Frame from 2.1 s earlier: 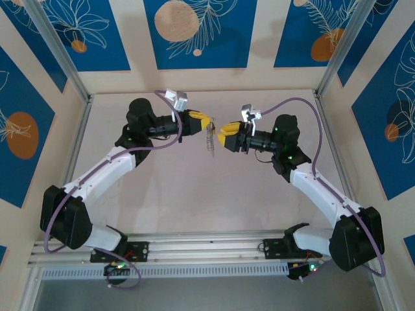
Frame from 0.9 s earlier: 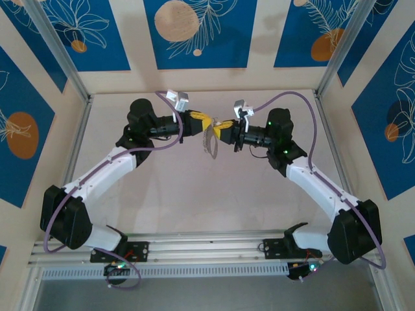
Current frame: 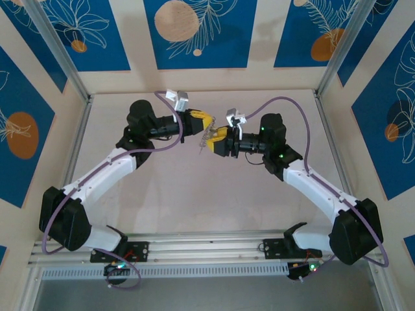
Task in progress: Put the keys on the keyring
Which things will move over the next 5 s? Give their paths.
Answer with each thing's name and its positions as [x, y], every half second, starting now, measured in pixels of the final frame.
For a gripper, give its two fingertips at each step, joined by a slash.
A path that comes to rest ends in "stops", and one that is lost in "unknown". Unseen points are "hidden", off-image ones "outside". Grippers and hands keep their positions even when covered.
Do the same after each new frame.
metal plate with keyrings: [207, 135] [205, 135] [205, 133] [206, 134] [206, 135] [207, 136] [210, 135] [214, 136] [215, 141] [213, 141] [212, 142]
robot's left gripper: [211, 118]/[211, 118] [208, 118]/[208, 118] [207, 113]/[207, 113] [208, 114]/[208, 114] [209, 114]/[209, 115] [209, 115]/[209, 115] [207, 113]/[211, 121] [203, 105]/[209, 119] [205, 116]/[209, 126] [208, 118]/[211, 127] [214, 123]/[214, 126]
robot's right gripper: [207, 141]/[210, 135] [228, 131]/[232, 125] [222, 110]/[224, 106] [214, 112]/[215, 108] [213, 113]/[213, 110] [211, 114]/[211, 114] [216, 114]/[217, 113] [215, 119]/[215, 118] [216, 123]/[216, 123] stops

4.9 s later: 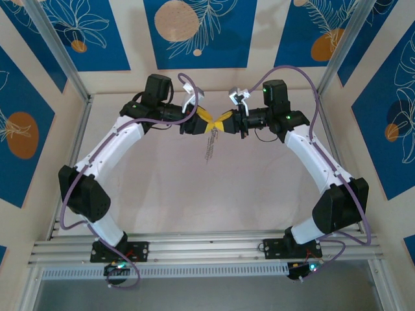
metal plate with keyrings: [211, 143] [214, 141] [214, 139] [215, 136] [209, 139] [204, 142] [202, 142] [206, 143] [209, 144] [211, 145] [213, 146]
robot's left gripper: [213, 121]/[214, 126] [215, 124]/[215, 124] [214, 121]/[214, 121] [215, 120]/[215, 120] [215, 119]/[215, 119] [213, 118]/[213, 118] [213, 117]/[213, 117] [214, 118]/[214, 118] [215, 122]/[215, 122] [216, 122]/[216, 122] [214, 121]/[216, 126]
robot's right gripper: [214, 124]/[214, 124] [221, 123]/[223, 117] [223, 138]/[229, 132] [219, 135]/[225, 128] [216, 128]/[218, 127] [214, 131]/[215, 130] [212, 131]/[213, 130] [217, 129]/[217, 128] [219, 129]/[220, 128] stops

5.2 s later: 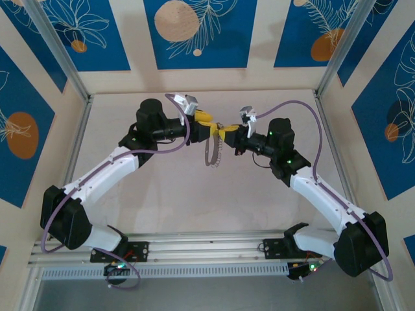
metal plate with keyrings: [213, 146] [211, 144] [209, 142] [209, 143] [208, 143] [207, 143] [206, 142] [208, 139] [212, 135] [212, 133] [210, 130]
yellow-headed key: [221, 130] [221, 128] [221, 127] [221, 127] [221, 128] [221, 128] [221, 128] [221, 128] [219, 126] [215, 122] [214, 119]
robot's left gripper: [213, 119]/[217, 127] [204, 118]/[211, 130] [203, 120]/[211, 137] [206, 118]/[214, 136] [215, 121]/[219, 134] [217, 121]/[218, 127] [218, 123]/[218, 123] [219, 123]/[219, 123] [214, 119]/[214, 119] [208, 113]/[208, 113] [209, 113]/[209, 113]
robot's right gripper: [221, 130]/[222, 129] [223, 129]/[224, 128] [224, 129]/[224, 128] [220, 131]/[220, 131] [220, 131]/[221, 131] [220, 131]/[221, 131] [220, 131]/[221, 131] [221, 131]/[224, 129] [236, 124]/[244, 118] [230, 125]/[235, 118] [211, 125]/[217, 116]

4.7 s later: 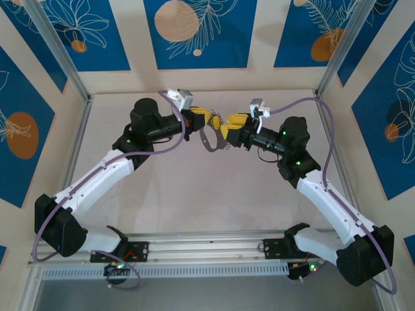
metal plate with keyrings: [214, 133] [208, 128] [207, 126] [211, 128] [219, 136] [219, 138] [219, 139] [218, 140] [213, 139] [217, 135] [210, 141]
yellow-headed key: [216, 122] [213, 117] [213, 118] [213, 121] [219, 129] [220, 131] [220, 132] [220, 132] [219, 129] [218, 126] [215, 133]
robot's left gripper: [209, 113]/[209, 113] [208, 113]/[208, 113] [207, 112]/[207, 112] [208, 114]/[208, 114] [213, 120]/[213, 120] [214, 122]/[214, 122] [214, 123]/[215, 123] [215, 122]/[215, 122] [214, 117]/[215, 121] [197, 105]/[203, 118] [203, 111]/[207, 124]
robot's right gripper: [222, 126]/[227, 118] [209, 123]/[214, 115] [209, 122]/[210, 121] [223, 127]/[227, 122] [229, 111]/[232, 105] [222, 119]/[222, 112] [219, 121]/[219, 115] [218, 120]/[218, 119] [217, 118]/[217, 118] [217, 117]/[217, 116] [214, 122]/[214, 121]

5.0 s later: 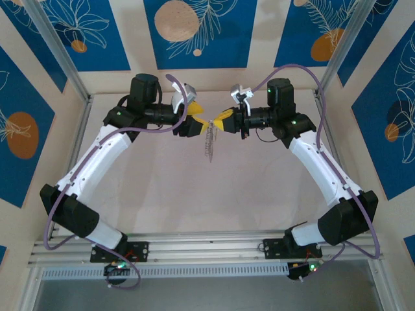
metal plate with keyrings: [210, 141] [208, 143] [208, 141] [212, 144] [214, 137] [215, 133] [214, 133] [212, 133] [213, 135] [210, 134] [204, 133]
yellow-headed key: [215, 133] [215, 136] [212, 135] [213, 133] [215, 127] [216, 124] [215, 124] [215, 124] [215, 124] [214, 125] [210, 127]
robot's left gripper: [203, 111]/[207, 124] [204, 115]/[208, 127] [209, 123]/[210, 125] [211, 124]/[211, 124] [211, 117]/[211, 117] stops
robot's right gripper: [214, 122]/[214, 121] [213, 125]/[213, 124] [212, 125]/[212, 125] [212, 123]/[213, 120] [224, 123]/[227, 115] [215, 126]/[219, 118] [227, 118]/[230, 110] [220, 123]/[221, 116] [217, 120]/[217, 118] [216, 120]/[216, 119] [210, 126]/[210, 125]

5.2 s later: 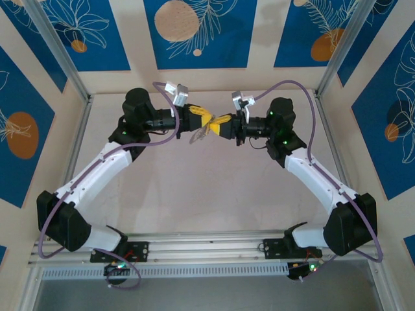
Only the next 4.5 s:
metal plate with keyrings: [201, 132] [206, 132] [210, 132] [210, 131] [212, 134] [211, 133] [211, 132] [214, 138] [214, 142] [211, 143]
yellow-headed key: [208, 128] [210, 125] [212, 122] [211, 122] [211, 121] [213, 120] [216, 121] [215, 128] [213, 132] [214, 133]
robot's left gripper: [211, 116]/[211, 116] [211, 116]/[211, 116] [210, 112]/[210, 112] [209, 109]/[209, 109] [209, 109]/[209, 109] [209, 108]/[209, 108] [202, 107]/[205, 117] [201, 109]/[204, 122] [204, 118]/[206, 128] [210, 120]/[211, 130]
robot's right gripper: [210, 126]/[210, 125] [220, 130]/[221, 124] [227, 117]/[230, 111] [216, 114]/[217, 106] [212, 111]/[213, 107] [211, 108]/[211, 107] [214, 110]/[214, 109] [212, 120]/[212, 120] stops

